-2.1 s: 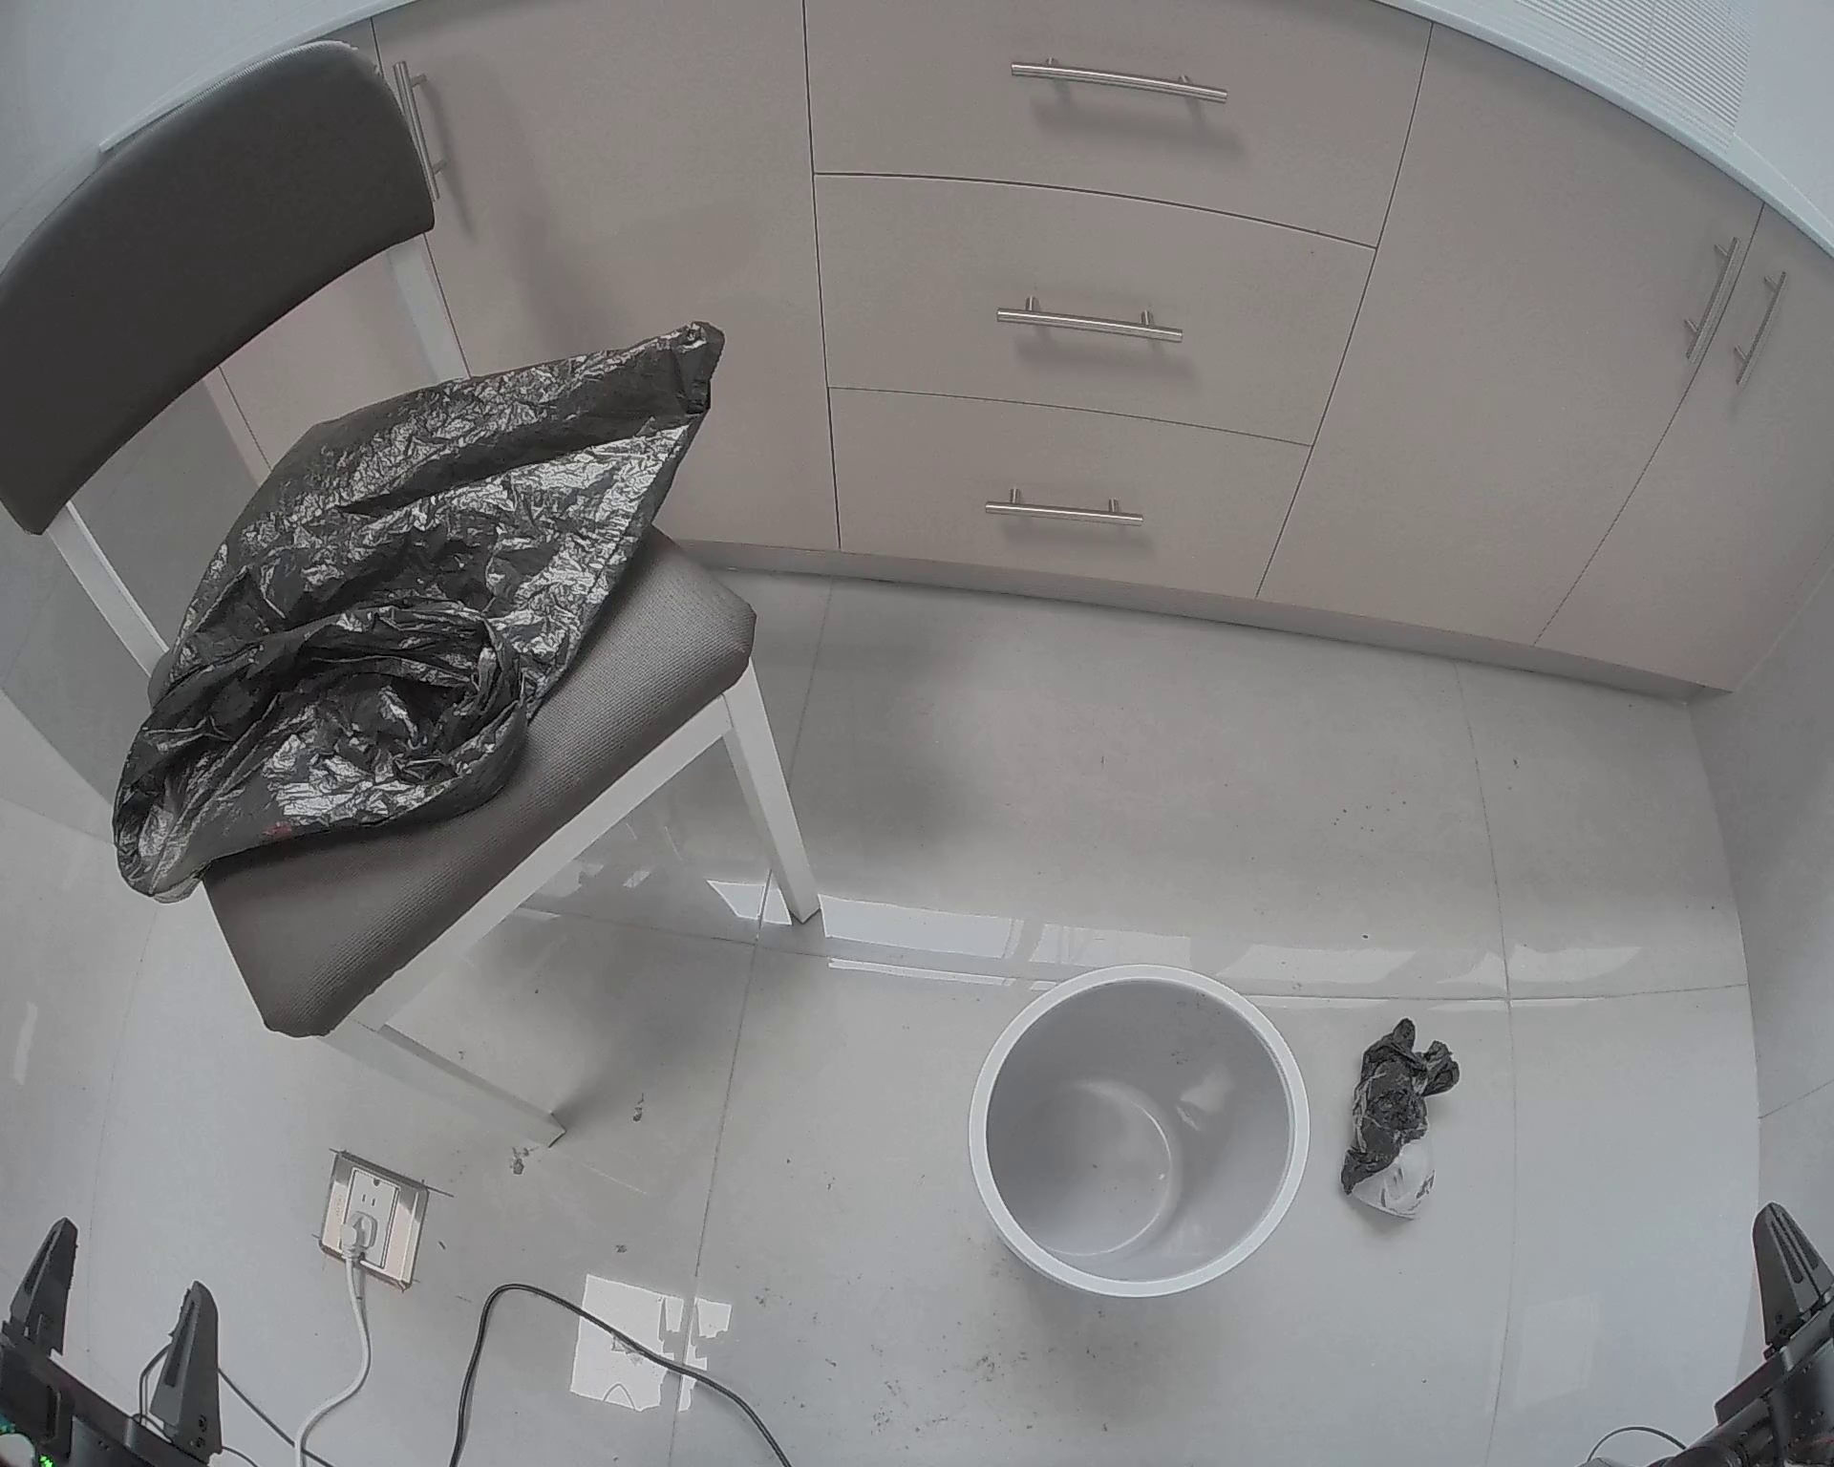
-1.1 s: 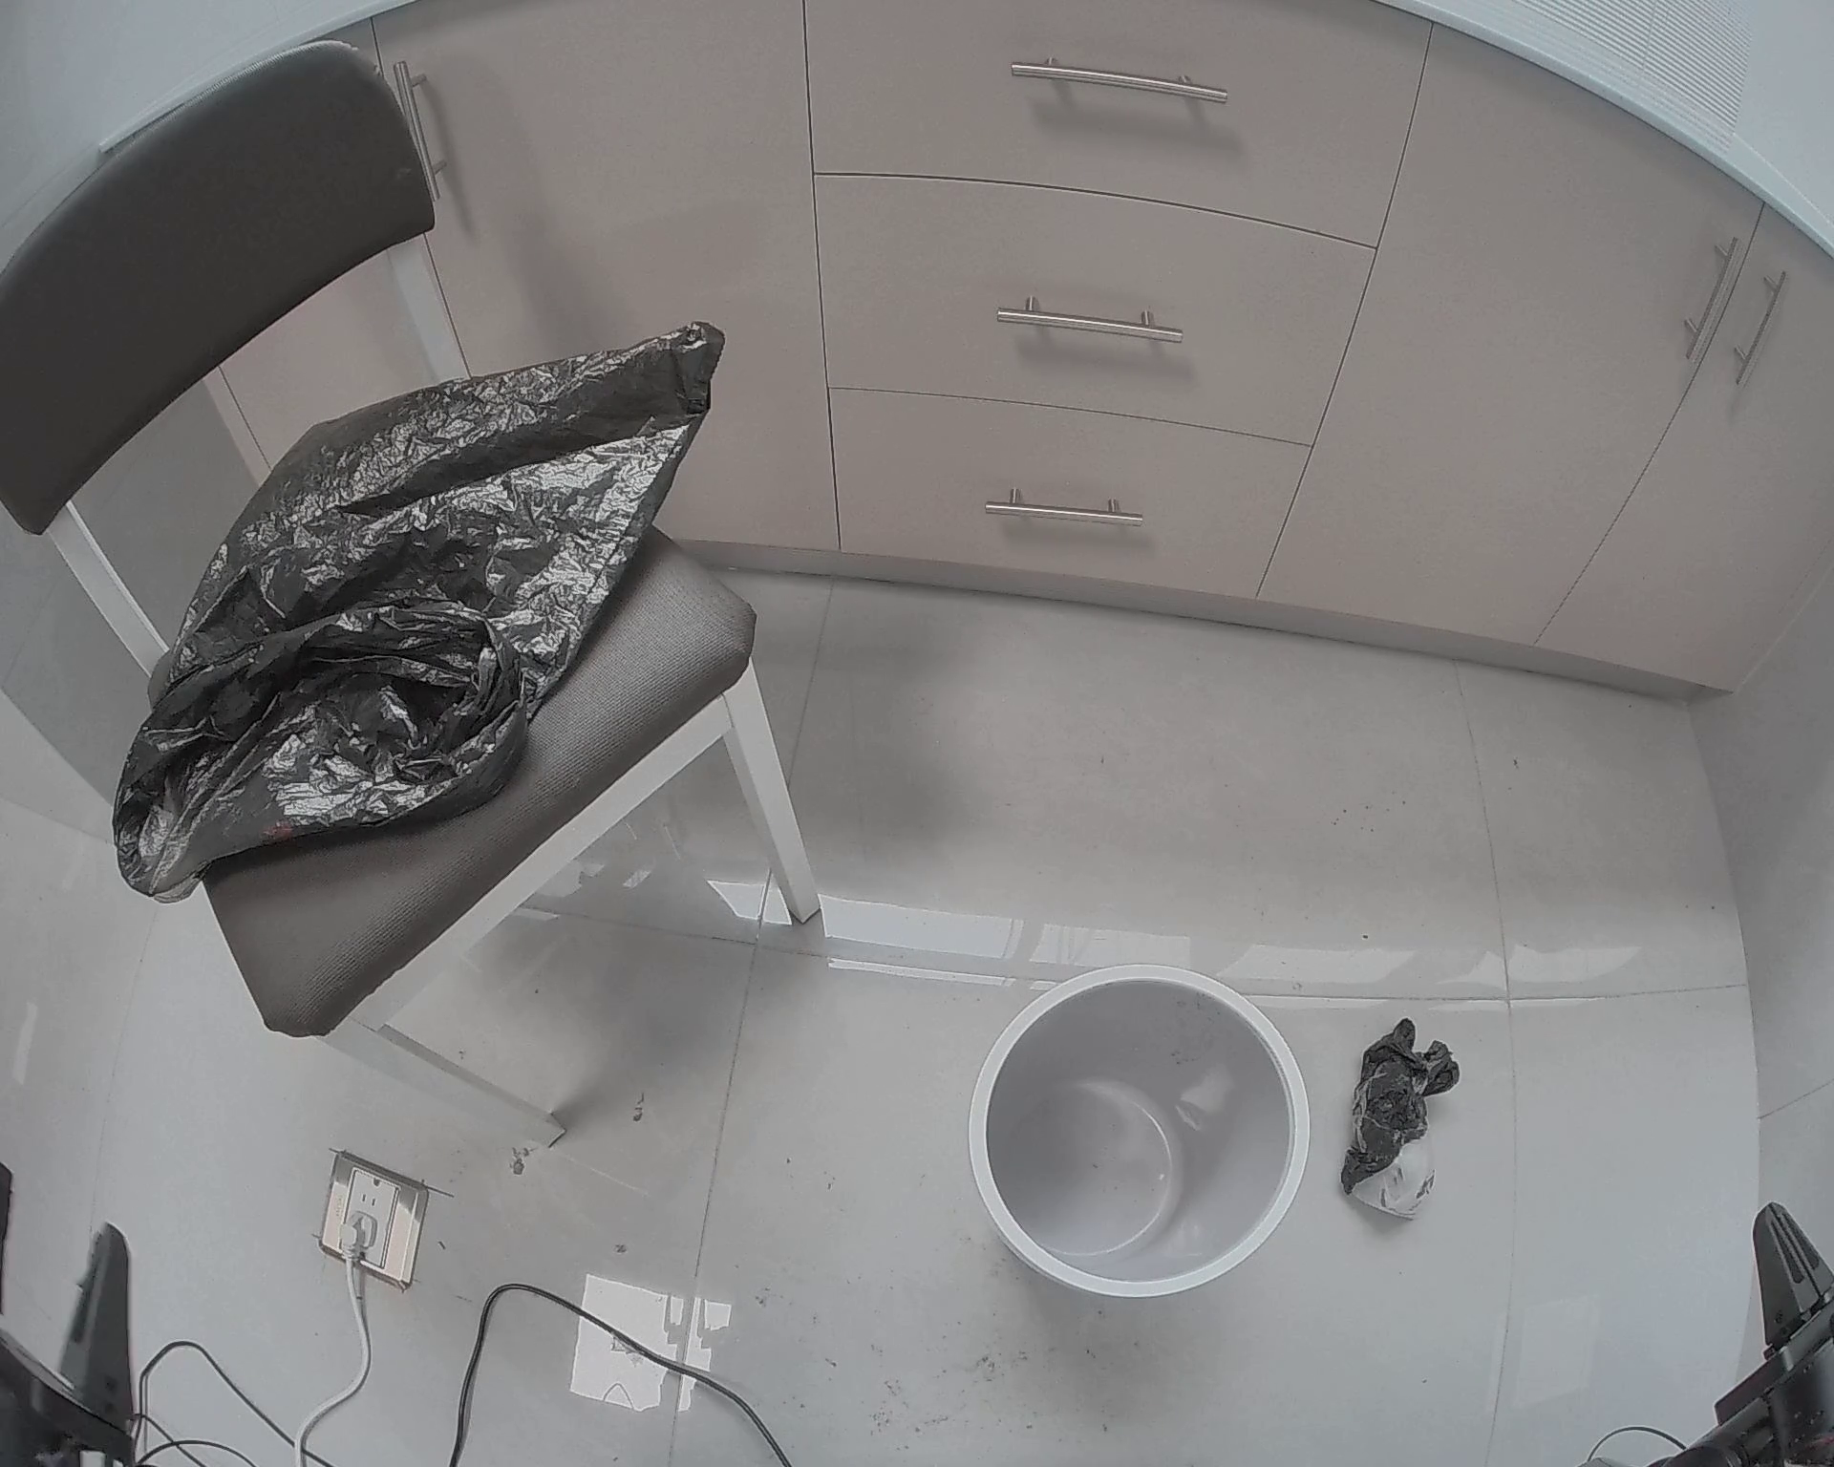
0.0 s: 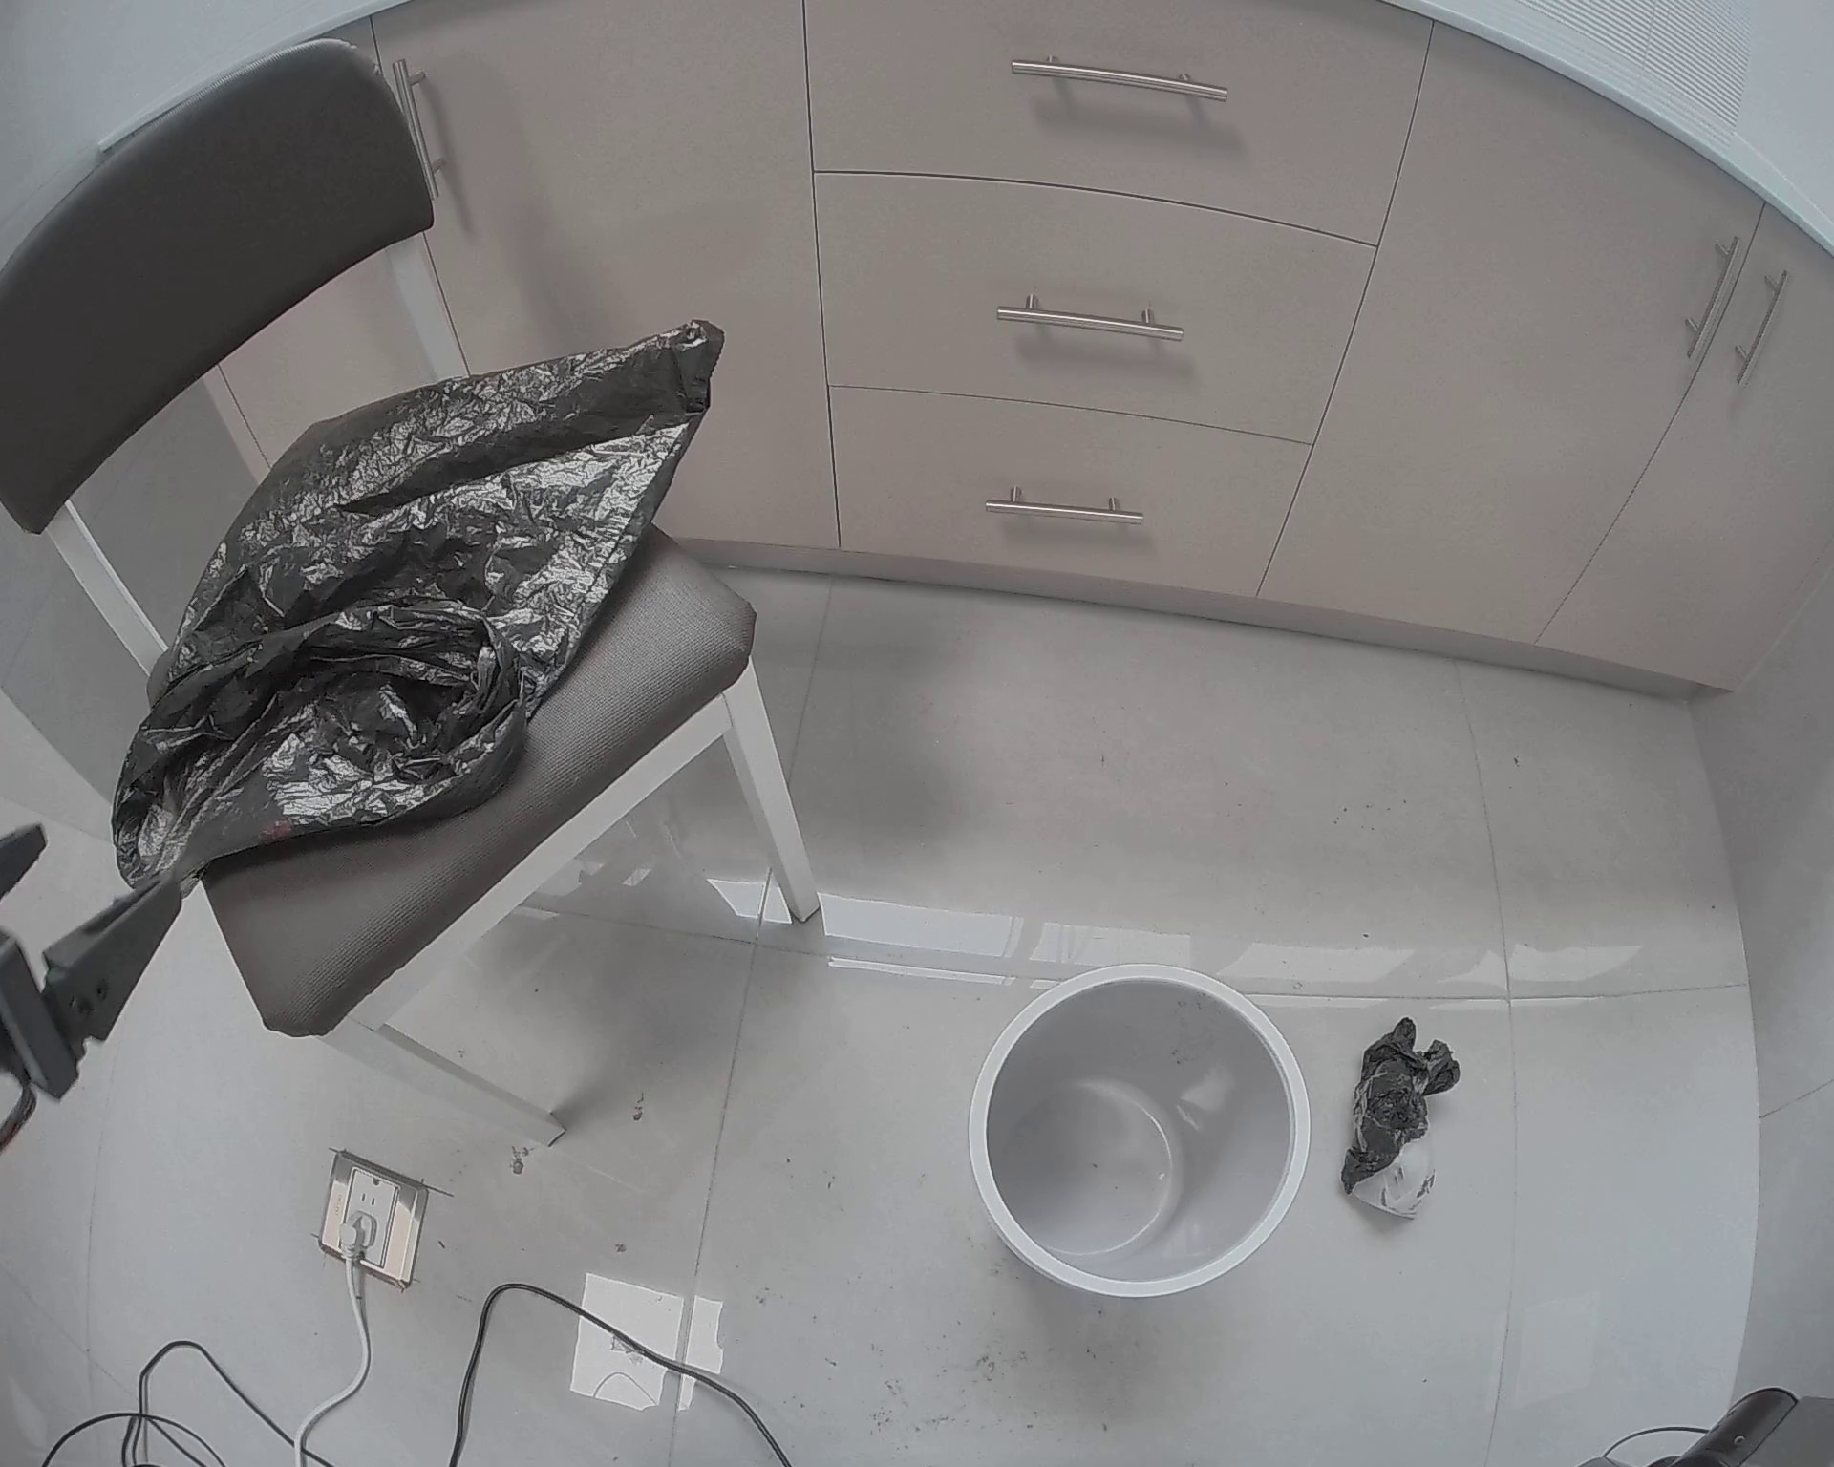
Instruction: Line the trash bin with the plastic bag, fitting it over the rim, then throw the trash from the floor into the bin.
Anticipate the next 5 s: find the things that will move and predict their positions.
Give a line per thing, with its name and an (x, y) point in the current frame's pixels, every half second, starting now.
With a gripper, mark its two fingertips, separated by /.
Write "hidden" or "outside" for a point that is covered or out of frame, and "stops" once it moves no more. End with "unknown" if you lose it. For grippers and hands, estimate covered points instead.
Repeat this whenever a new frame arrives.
black plastic bag: (401, 607) (401, 607) (401, 607) (401, 607) (401, 607) (401, 607) (405, 599) (407, 576) (464, 558) (641, 552) (813, 551)
robot's left gripper: (46, 837)/(173, 879) (232, 490)/(360, 583) (314, 500)/(391, 655) (350, 533)/(423, 682) (386, 538)/(456, 678) (420, 568)/(474, 679) (449, 620)/(454, 628) (462, 486)/(470, 486) (445, 404)/(451, 395) (645, 318)/(656, 308) (851, 295)/(864, 287)
robot's right gripper: outside (1632, 726)/(1636, 726) (1585, 766)/(1589, 767) (1580, 770)/(1585, 771) (1574, 781)/(1578, 781) (1573, 779)/(1577, 780) (1574, 779)/(1577, 779) (1576, 776)/(1580, 777) (1565, 791)/(1569, 792) (1491, 872)/(1495, 871) (1341, 903)/(1426, 866)

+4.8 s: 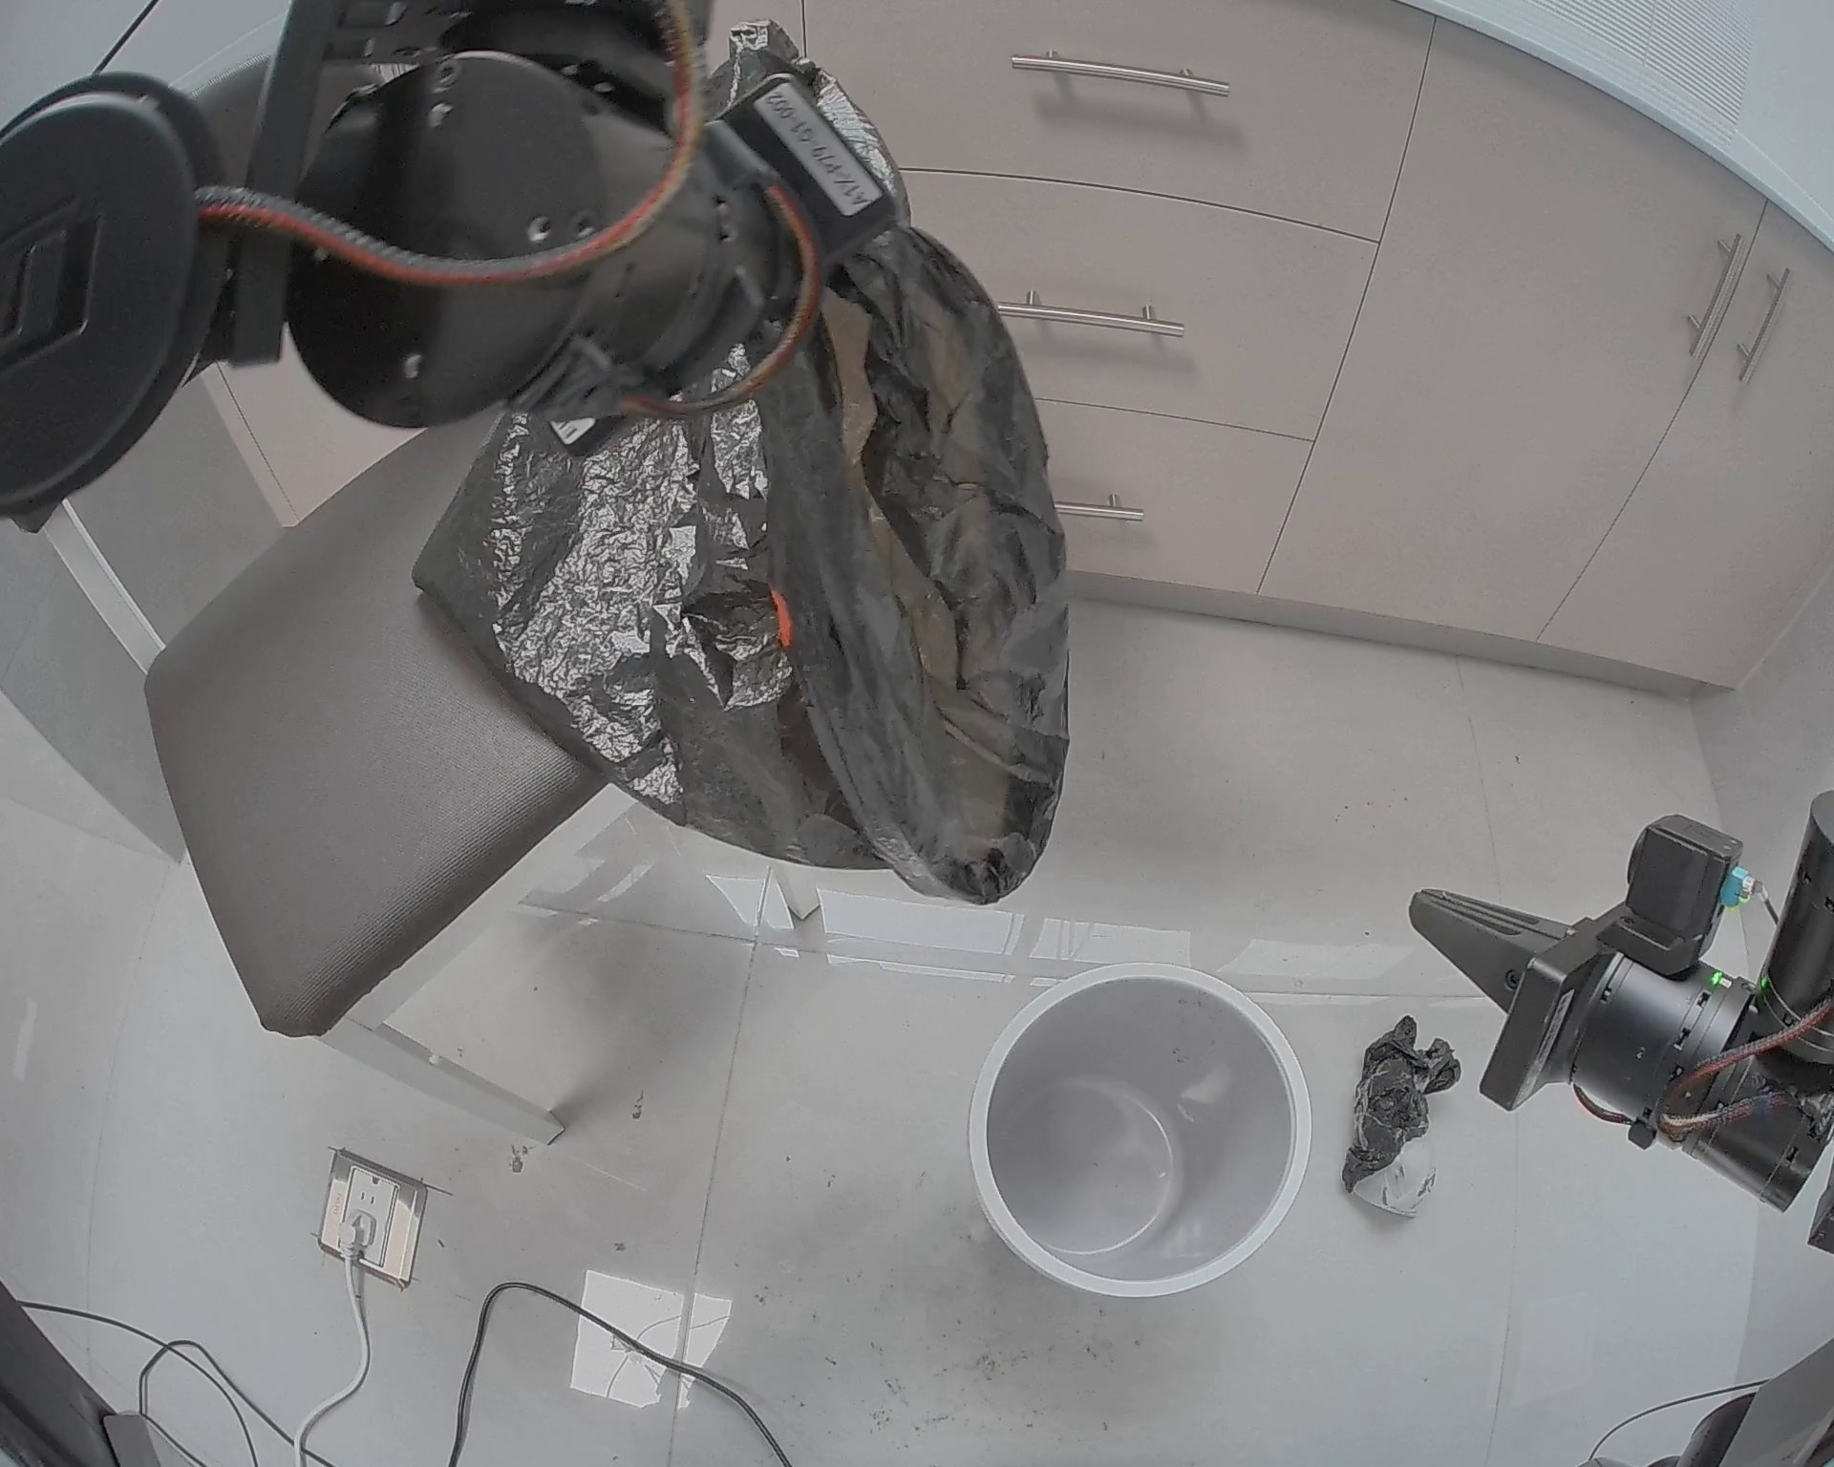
black plastic bag: (774, 539) (872, 569) (961, 609) (1033, 630) (1103, 682) (1196, 768) (1269, 857) (1295, 946) (1281, 1028) (1226, 1060) (1181, 1080)
robot's left gripper: (757, 290)/(770, 280) (943, 314)/(957, 305) (1020, 329)/(1036, 320) (1102, 355)/(1119, 347) (1093, 380)/(1110, 372) (967, 507)/(982, 501) (947, 554)/(963, 548) (1000, 623)/(1018, 617) (1003, 764)/(1020, 760) (936, 869)/(950, 866) (915, 938)/(928, 936)
robot's right gripper: (1419, 898)/(1426, 896) (1234, 884)/(1384, 824) (1103, 771)/(1271, 723) (1103, 692)/(1268, 652) (1229, 707)/(1236, 706) (1381, 775)/(1387, 774) (1472, 802)/(1476, 802) (1492, 966)/(1496, 963) (1453, 1099)/(1457, 1095) (1361, 1115)/(1366, 1112) (1286, 1171)/(1292, 1168)

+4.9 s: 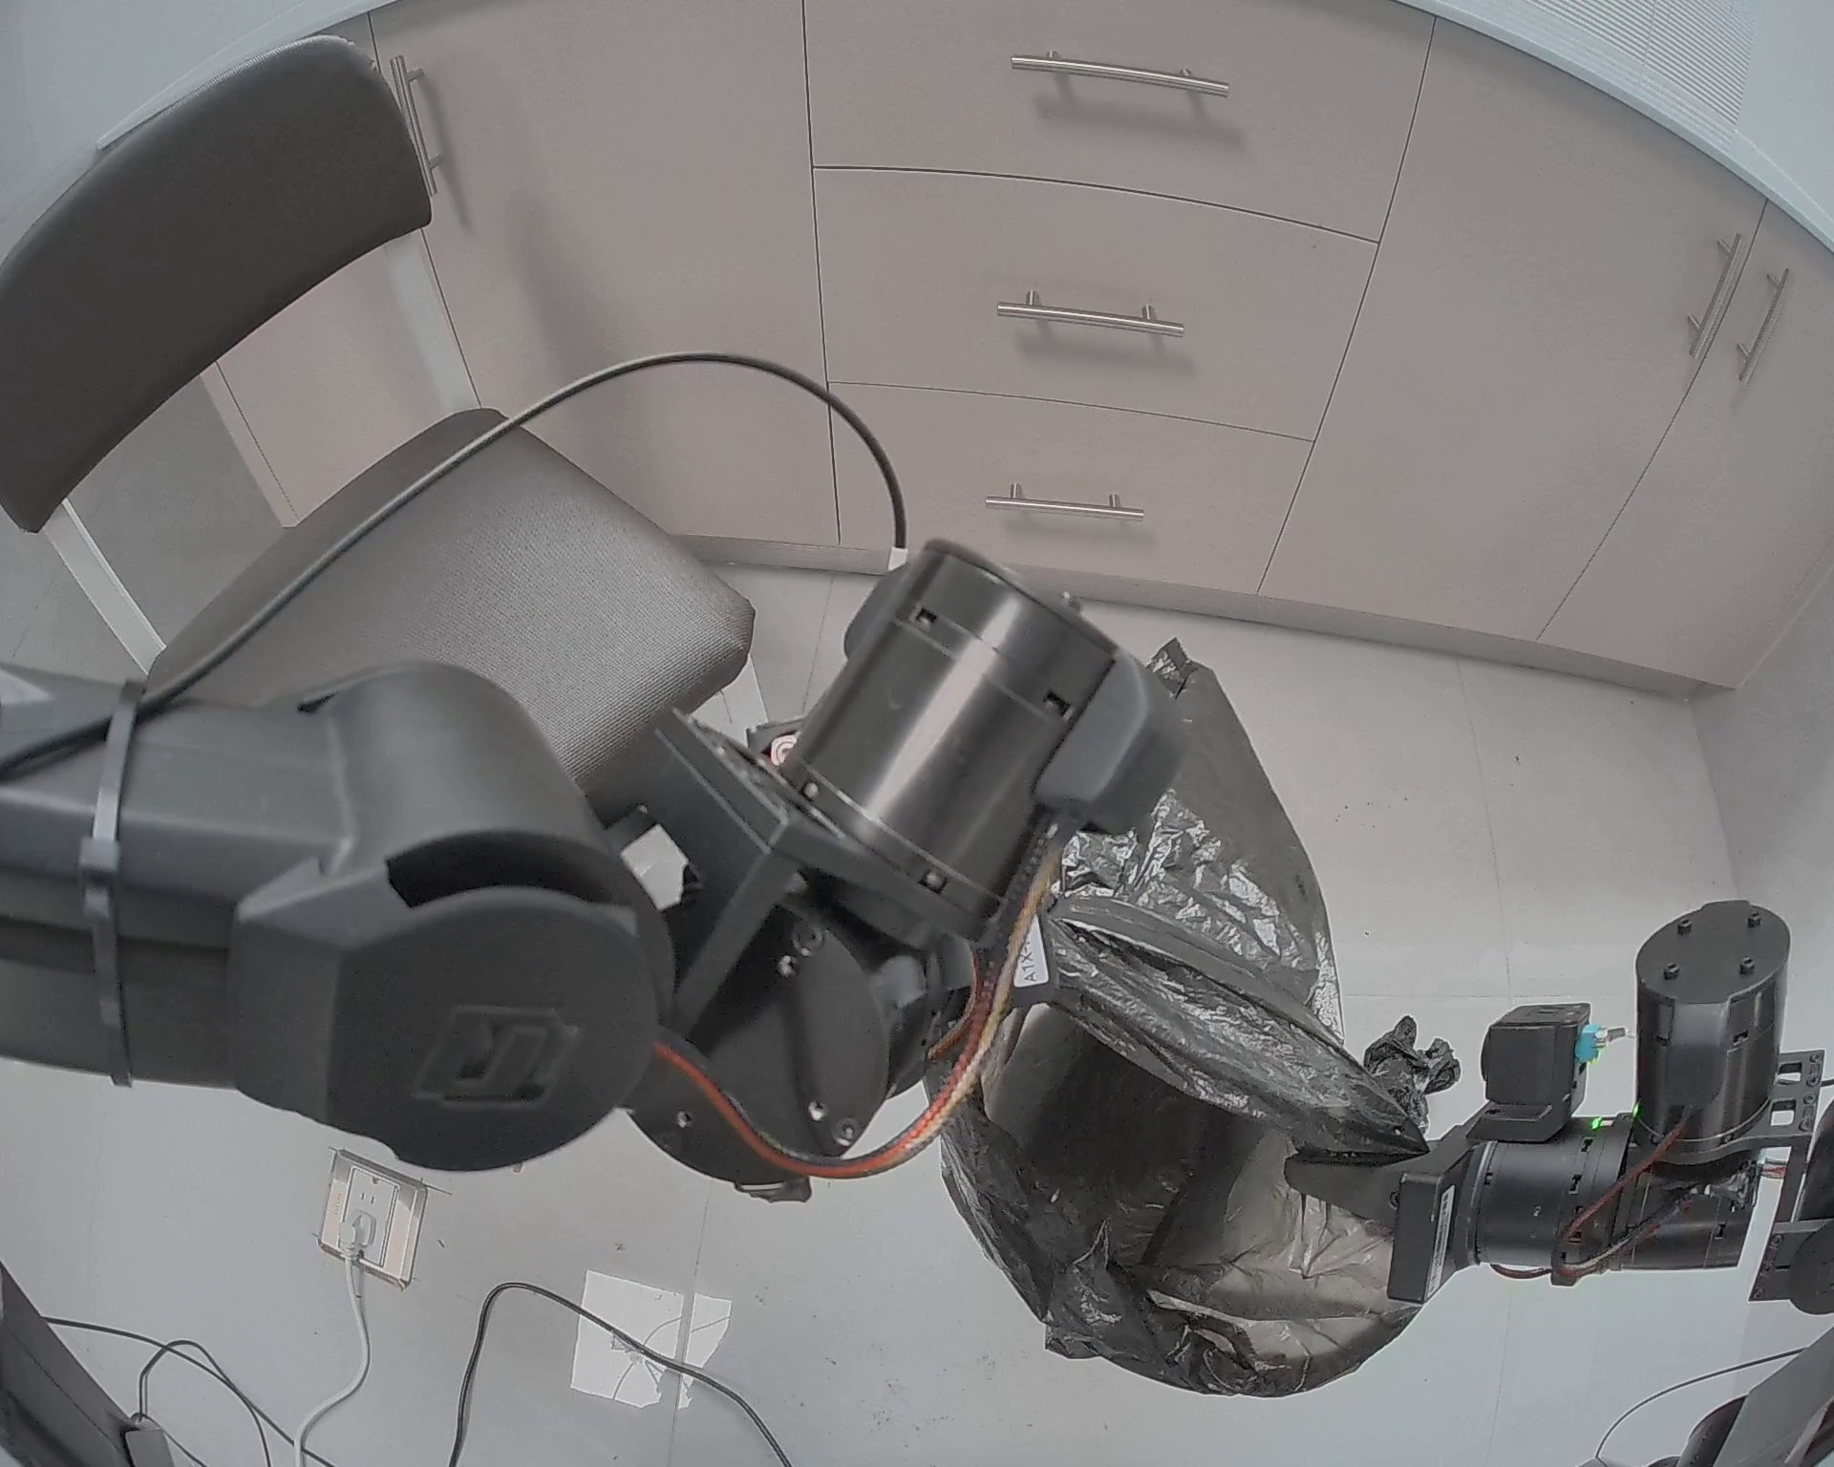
black plastic bag: (1181, 1074) (1181, 1103) (1186, 1117) (1189, 1117) (1178, 1111) (1173, 1109) (1158, 1100) stops
robot's left gripper: (910, 928)/(923, 925) (933, 1033)/(945, 1031) (968, 1125)/(980, 1124) (970, 1205)/(981, 1206) (974, 1224)/(985, 1224) (979, 1226)/(990, 1227) (980, 1226)/(990, 1226) (981, 1222)/(991, 1222) (981, 1214)/(992, 1215) (980, 1204)/(990, 1204) (982, 1199)/(992, 1199)
robot's right gripper: (1290, 1165)/(1295, 1161) (1302, 1170)/(1307, 1166) (1306, 1213)/(1311, 1210) (1323, 1216)/(1329, 1213) (1300, 1185)/(1305, 1182) (1300, 1202)/(1309, 1198) (1233, 1280)/(1353, 1215) (1233, 1170)/(1360, 1110) (1176, 747)/(1319, 752) (1113, 598)/(1252, 627) (1123, 750)/(1258, 775)

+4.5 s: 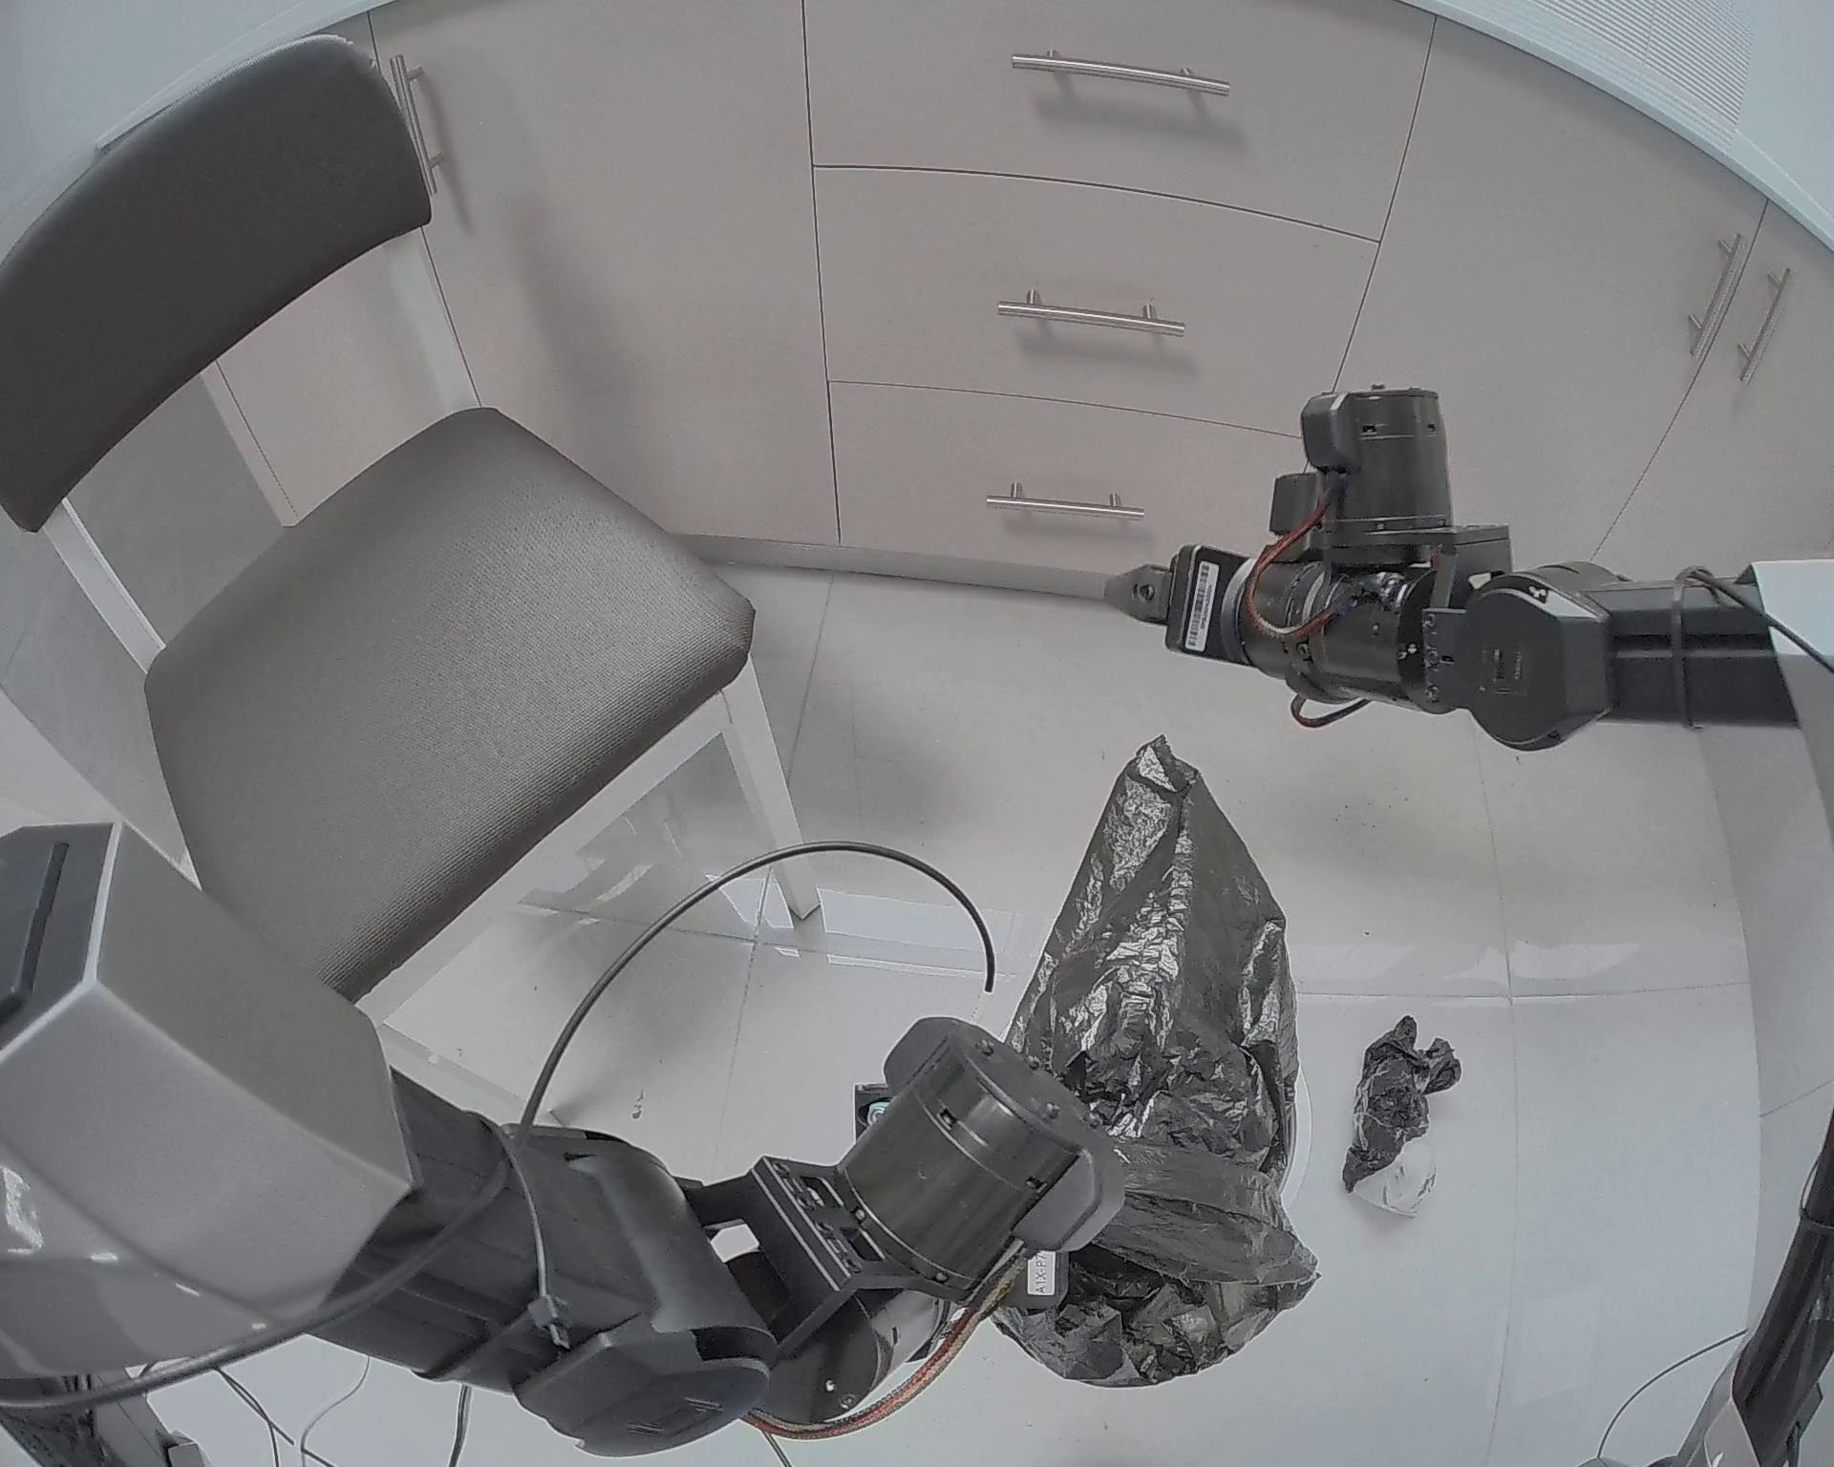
black plastic bag: (1152, 1103) (1151, 1103) (1150, 1103) (1149, 1104) (1147, 1110) (1135, 1161) (1128, 1194) (1126, 1208) stops
robot's right gripper: (1113, 598)/(1252, 627) (1123, 750)/(1258, 775) (1119, 795)/(1252, 820) (1163, 841)/(1209, 849) (1182, 881)/(1188, 883) (1153, 1011)/(1159, 1012) (1158, 1074)/(1163, 1075) (1146, 1103)/(1152, 1104) (1166, 1134)/(1172, 1134) (1124, 1131)/(1207, 1131) (1116, 1087)/(1243, 1101)

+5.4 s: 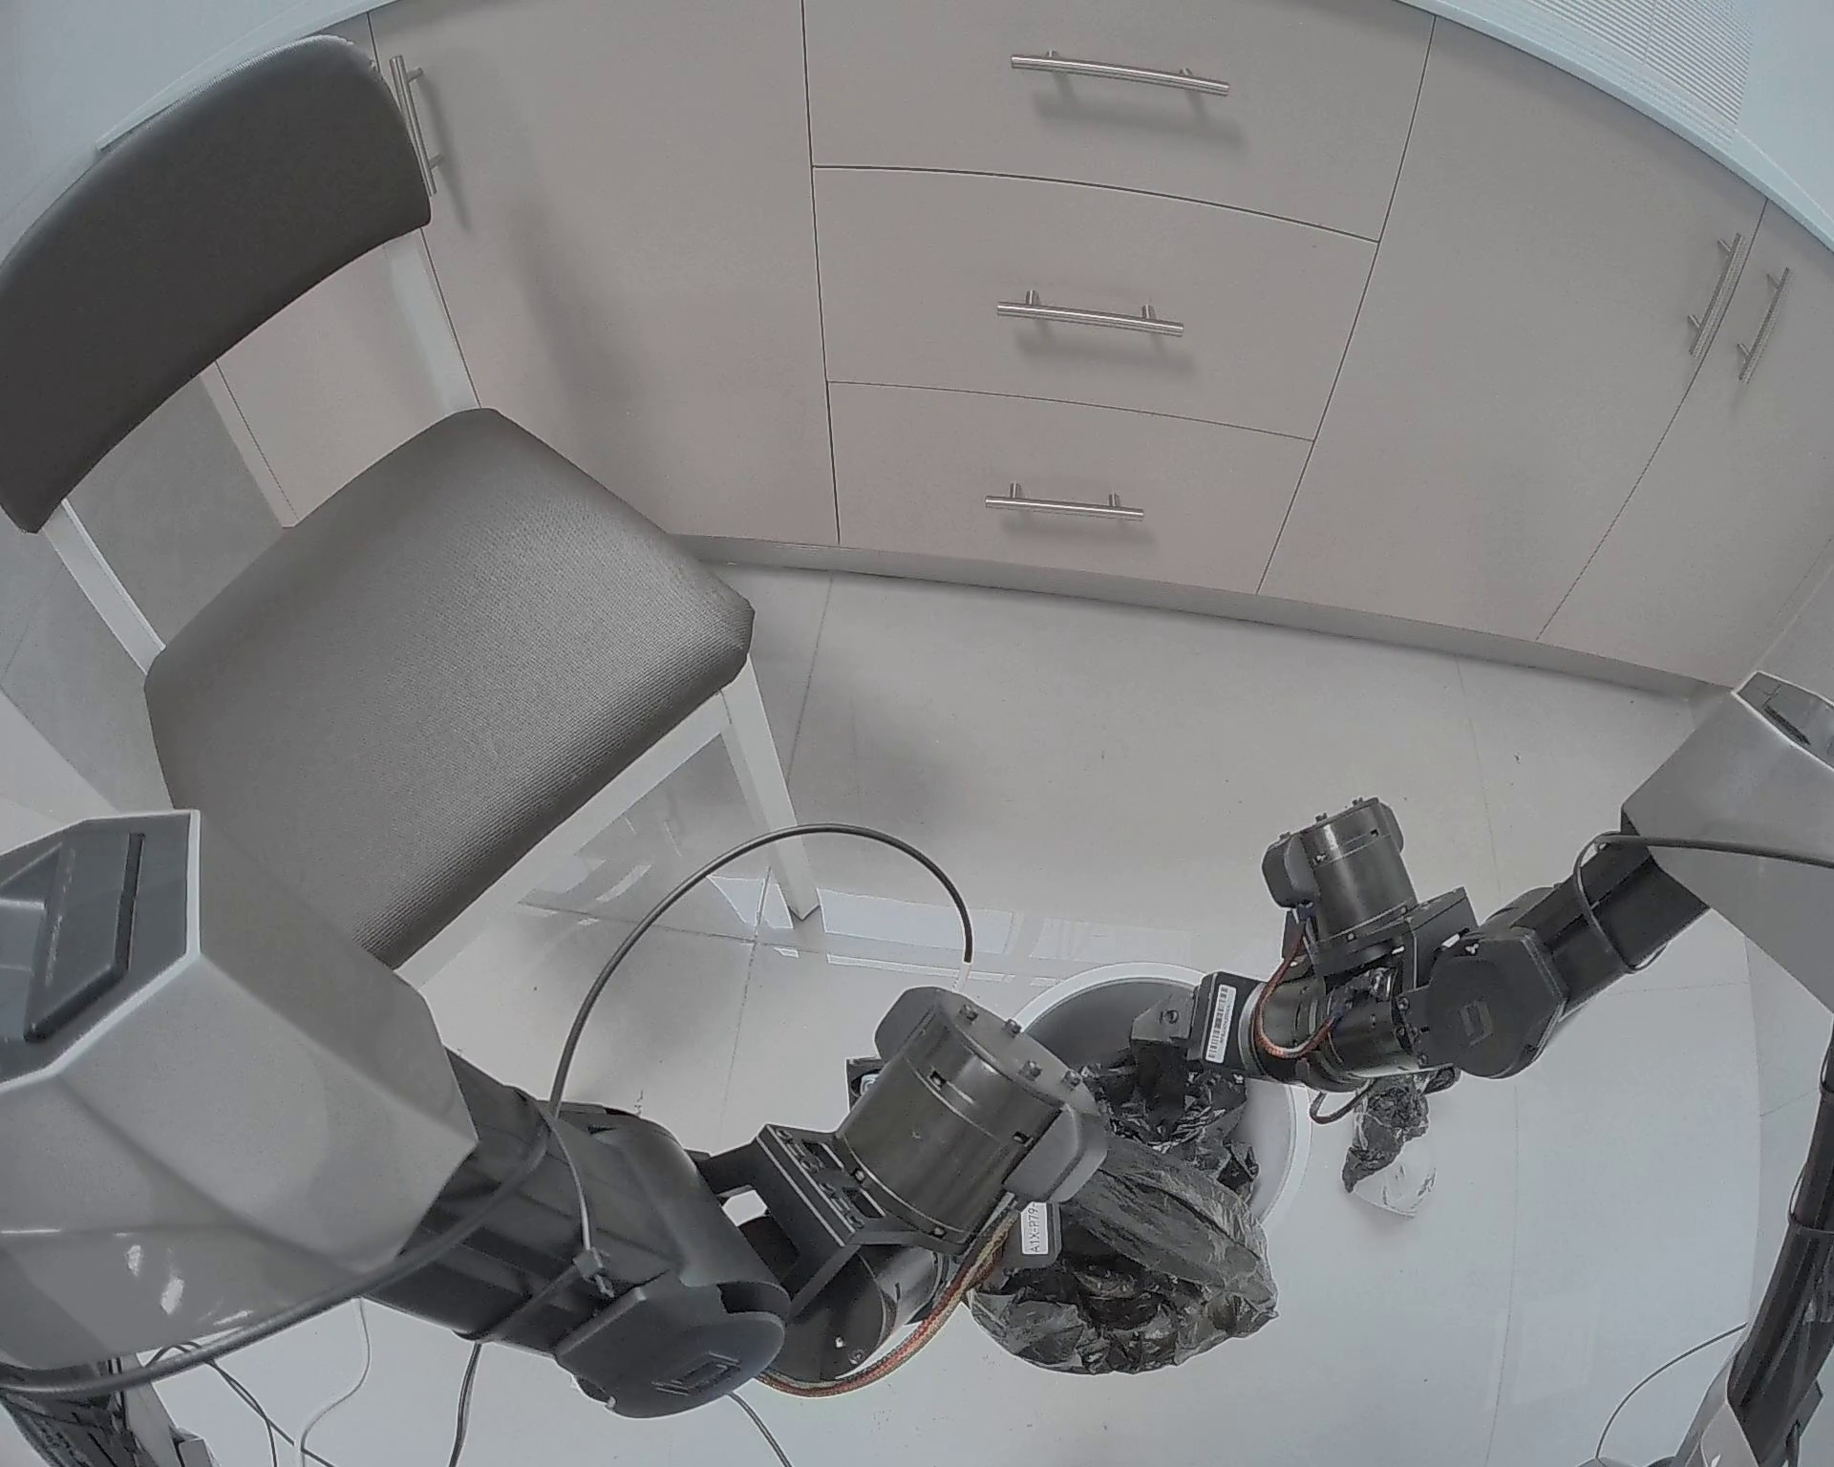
black plastic bag: (1123, 1209) (1120, 1200) (1117, 1192) (1114, 1192) (1110, 1192) (1118, 1190) (1126, 1185) (1134, 1163) (1133, 1139) (1137, 1130) (1142, 1121)
robot's left gripper: (973, 1174)/(983, 1173) (966, 1167)/(976, 1166) (957, 1156)/(967, 1155) (958, 1150)/(968, 1149) (961, 1145)/(971, 1144) (972, 1110)/(982, 1108) (991, 1088)/(1001, 1087) (995, 1059)/(1004, 1057) (991, 1038)/(1000, 1036) (1008, 1032)/(1016, 1030) (991, 1033)/(999, 1032)
robot's right gripper: (1142, 1033)/(1269, 1059) (1214, 1132)/(1349, 1115) (1207, 1350)/(1348, 1282) (1187, 1311)/(1331, 1252) (1198, 1269)/(1339, 1215) (1212, 1187)/(1355, 1148) (1245, 1124)/(1385, 1100) (1253, 1040)/(1390, 1029) (1249, 978)/(1380, 975) (1253, 956)/(1378, 957) (1221, 925)/(1343, 928)

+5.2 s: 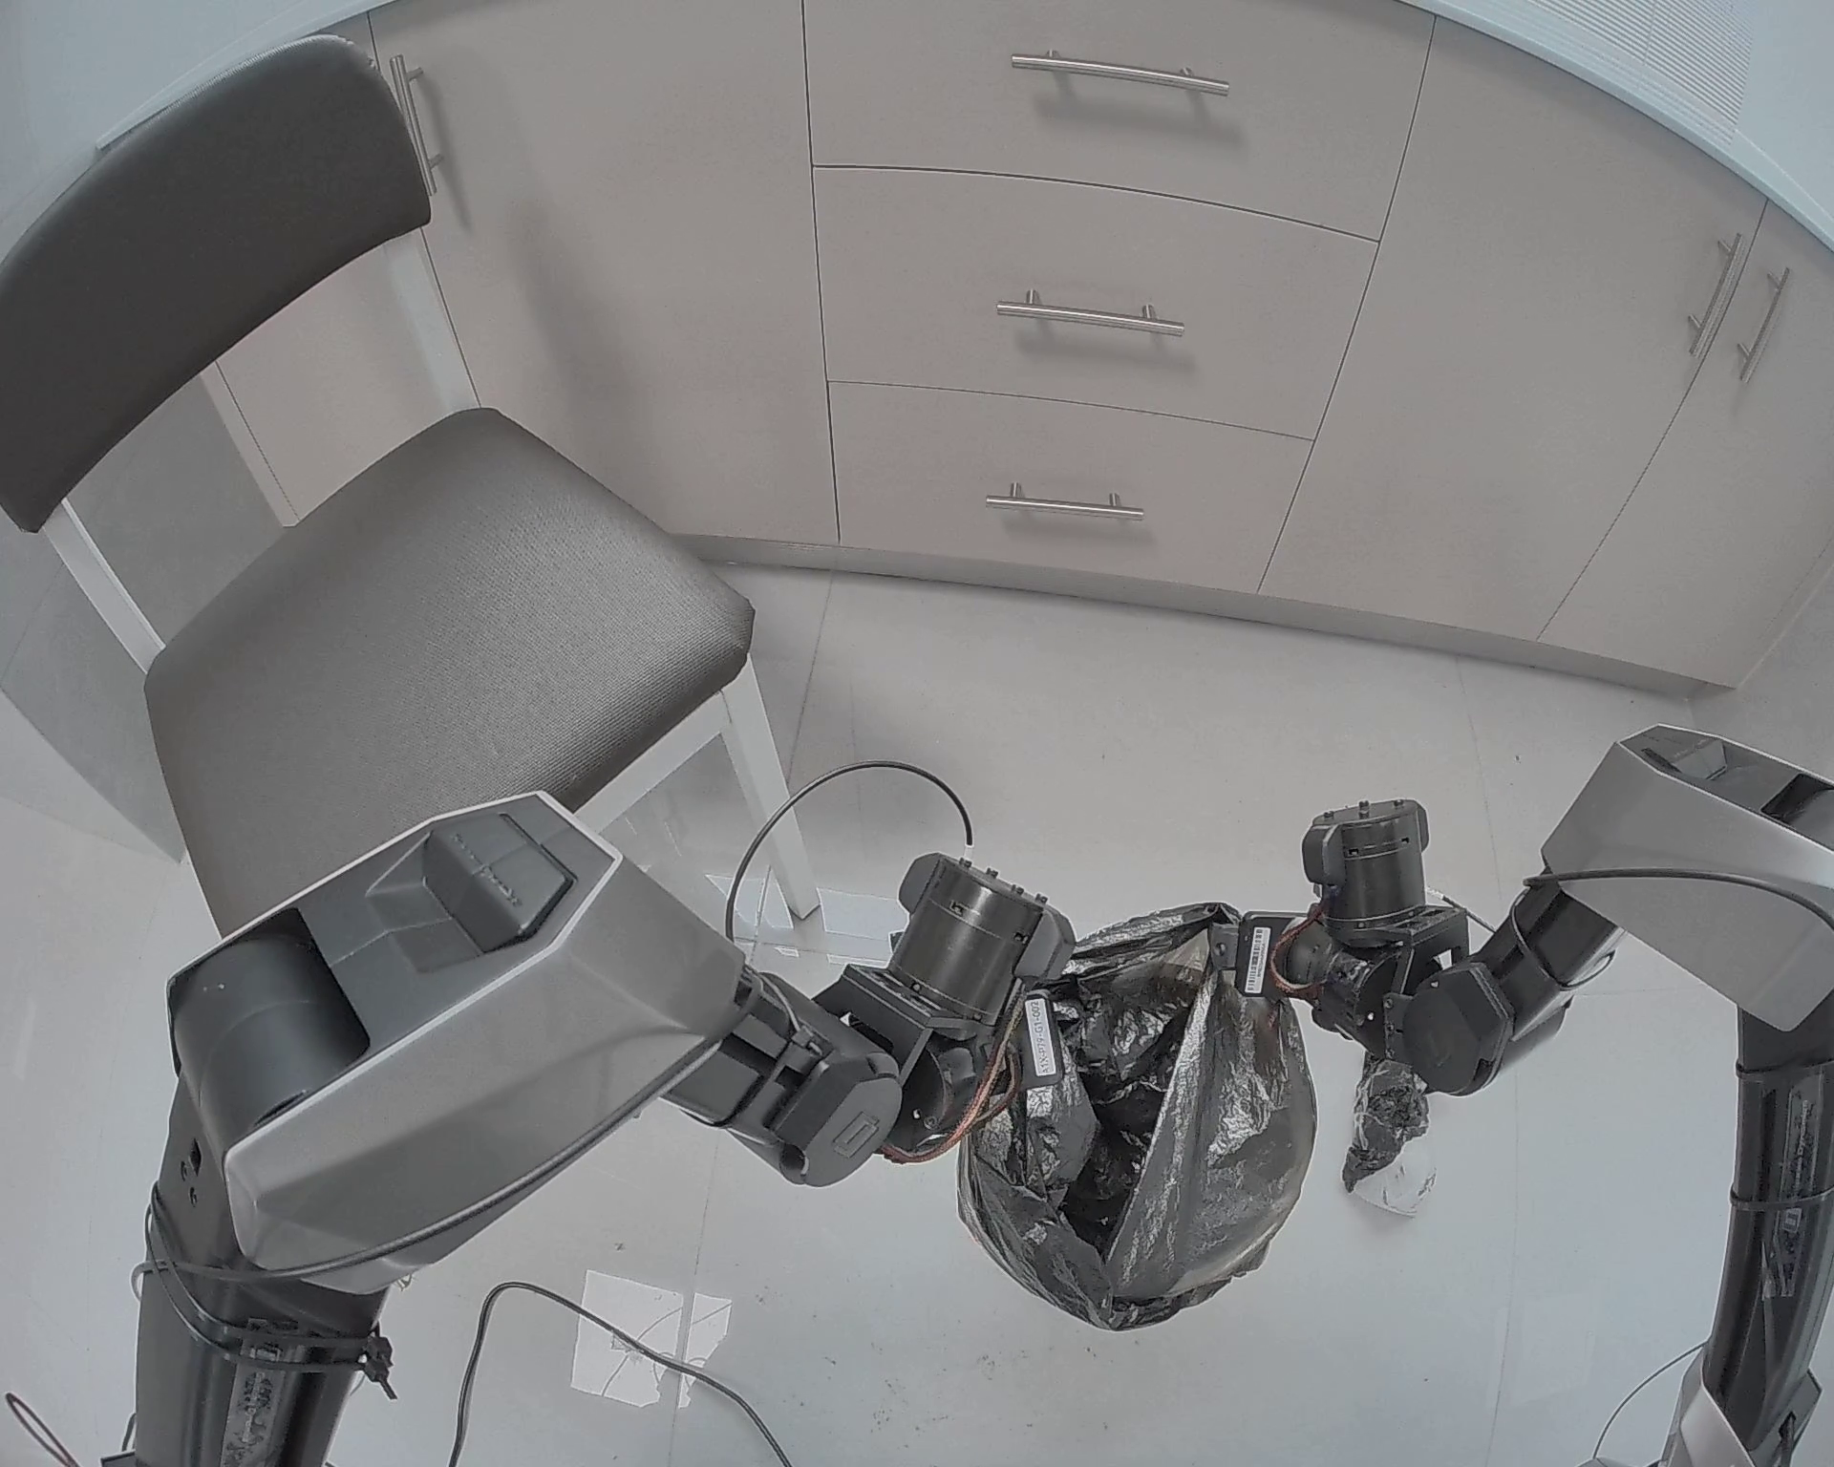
robot's left gripper: (990, 1041)/(998, 1039) (981, 1048)/(992, 1047) (906, 1052)/(1053, 1033) (862, 1043)/(1003, 1022) (854, 1050)/(991, 1032) (848, 1075)/(982, 1064) (839, 1093)/(974, 1092) (832, 1104)/(967, 1107) (816, 1100)/(953, 1097) (812, 1090)/(958, 1081) (812, 1100)/(961, 1079)
robot's right gripper: (1220, 927)/(1342, 930) (1220, 930)/(1342, 932) (1221, 928)/(1342, 932) (1218, 926)/(1338, 931) (1213, 924)/(1331, 929) (1209, 934)/(1324, 939) (1219, 934)/(1331, 941) (1239, 932)/(1349, 941) (1236, 917)/(1348, 925) (1243, 974)/(1356, 975) (1189, 1060)/(1311, 1051)

